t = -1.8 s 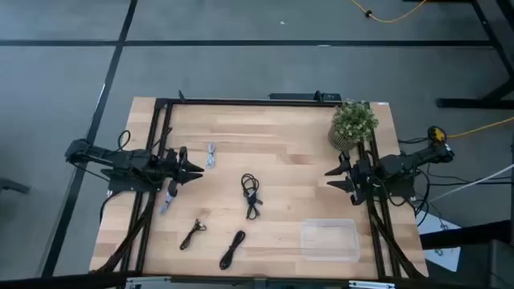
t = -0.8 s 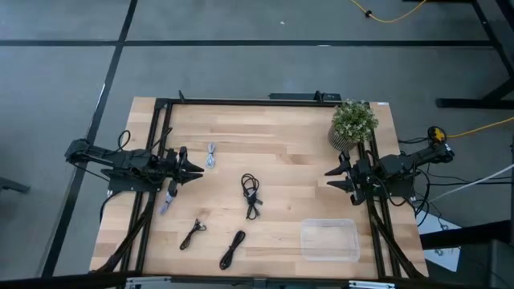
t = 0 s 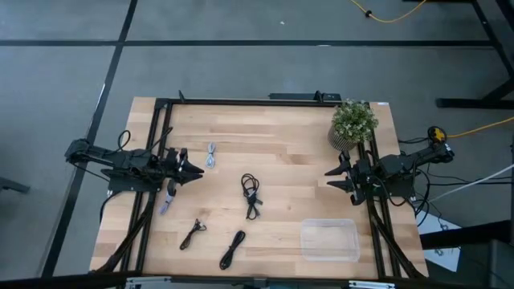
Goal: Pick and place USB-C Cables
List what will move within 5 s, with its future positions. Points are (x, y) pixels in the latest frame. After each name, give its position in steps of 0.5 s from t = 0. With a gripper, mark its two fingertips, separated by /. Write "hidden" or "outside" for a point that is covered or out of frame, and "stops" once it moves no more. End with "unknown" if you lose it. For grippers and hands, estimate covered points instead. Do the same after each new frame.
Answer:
robot's left gripper: (204, 172)/(203, 176) (201, 147)/(202, 150) (200, 147)/(200, 151) (215, 153)/(216, 158) (196, 166)/(199, 170) (178, 188)/(182, 190) (170, 196)/(174, 198) (164, 204)/(169, 205) (167, 205)/(172, 207) (166, 198)/(170, 200) (162, 198)/(167, 200)

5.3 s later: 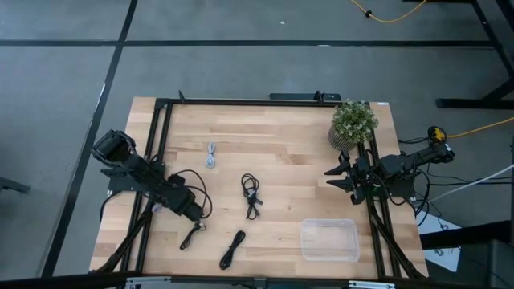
bundled lavender-white cable: (164, 201) (171, 201) (187, 192) (246, 160) (302, 191) (321, 223) (325, 230) (324, 236) (324, 244) (324, 249) (324, 249)
robot's left gripper: (159, 197)/(163, 198) (160, 199)/(163, 200) (200, 190)/(201, 191) (269, 163)/(270, 164) (310, 193)/(310, 195) (329, 226)/(329, 227) (329, 229)/(328, 233) (326, 226)/(325, 231) (260, 183)/(260, 188) (236, 150)/(236, 156) (204, 112)/(208, 117)
robot's right gripper: (327, 182)/(325, 174) (327, 182)/(325, 174) (327, 182)/(325, 174) (327, 181)/(325, 174) (331, 150)/(333, 143) (328, 153)/(331, 147) (328, 154)/(331, 147) (327, 157)/(329, 151) stops

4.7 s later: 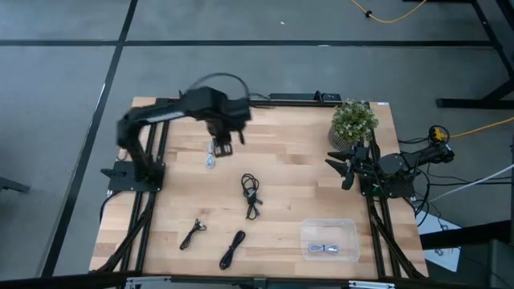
bundled bluish-white cable: (210, 155) (210, 155) (210, 155) (210, 155) (210, 155) (210, 156) hidden (274, 149) (291, 170) (320, 206) (326, 220)
robot's left gripper: (225, 134)/(226, 140) (199, 118)/(203, 122) (197, 140)/(202, 141) (212, 139)/(217, 141) (211, 148)/(216, 149) (209, 157)/(214, 158) (216, 162)/(217, 162) (265, 145)/(266, 146) (284, 161)/(284, 163) (323, 206)/(323, 207) (328, 221)/(328, 222)

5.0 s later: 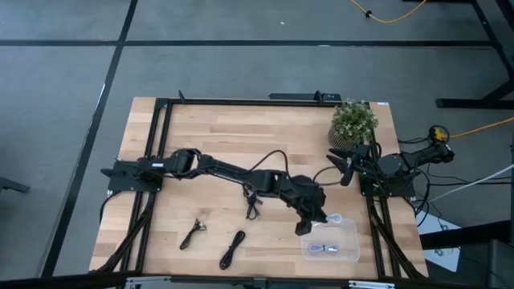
bundled bluish-white cable: (326, 220) (324, 229) (320, 230) stops
robot's left gripper: (328, 221)/(328, 222) (327, 228)/(326, 231) (330, 224)/(330, 229) (309, 204)/(309, 209) (257, 193)/(257, 198) (243, 197)/(243, 202) (240, 194)/(239, 199) (239, 195)/(240, 201) (221, 192)/(224, 196) (193, 214)/(198, 216) (207, 222)/(211, 225)
robot's right gripper: (327, 156)/(329, 150) (327, 156)/(329, 150) (327, 158)/(329, 152) (327, 158)/(329, 152) (327, 158)/(329, 152) (326, 162)/(327, 156) (325, 170)/(325, 164) (325, 171)/(325, 165) (326, 178)/(325, 172) stops

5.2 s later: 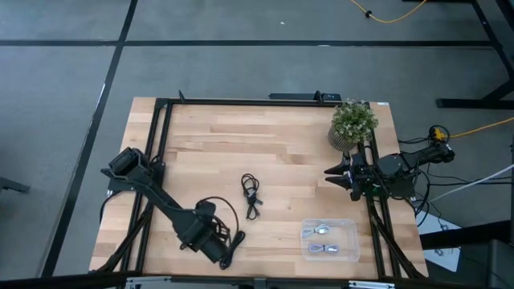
thin bundled black cable: (193, 234) hidden hidden hidden hidden (292, 196) (304, 191) (312, 184) stops
robot's left gripper: (203, 225)/(208, 226) (191, 232)/(195, 235) (188, 239)/(193, 241) (197, 239)/(197, 239) (222, 227)/(222, 227) (279, 199)/(279, 199) (301, 194)/(301, 194) (305, 188)/(305, 188) stops
robot's right gripper: (326, 179)/(325, 173) (326, 179)/(325, 173) (326, 179)/(325, 173) (326, 179)/(325, 173) (326, 179)/(325, 172) (326, 179)/(325, 172) (329, 180)/(327, 173) (330, 186)/(326, 178) (325, 187)/(321, 180) (322, 186)/(319, 180) (318, 185)/(318, 185)

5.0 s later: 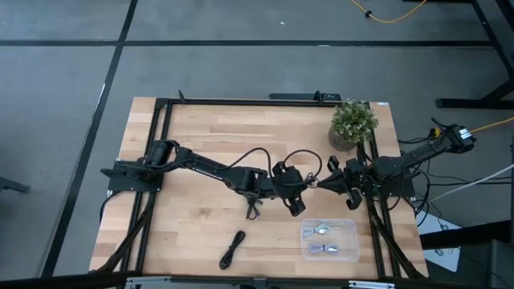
thin bundled black cable: (311, 181) (309, 183) (320, 205) (332, 232) (329, 228) (329, 228) (330, 232) (332, 226) (327, 221) (324, 230) (320, 240)
robot's left gripper: (306, 186)/(307, 188) (299, 189)/(300, 191) (282, 181)/(283, 184) (274, 179)/(275, 182) stops
robot's right gripper: (318, 185)/(318, 185) (319, 186)/(319, 186) (332, 209)/(332, 209) (343, 231)/(342, 231) (341, 229)/(339, 228) (339, 228)/(338, 227) (340, 230)/(338, 229) (338, 228)/(337, 228) (335, 225)/(334, 224) (336, 226)/(335, 225) (328, 212)/(325, 208)

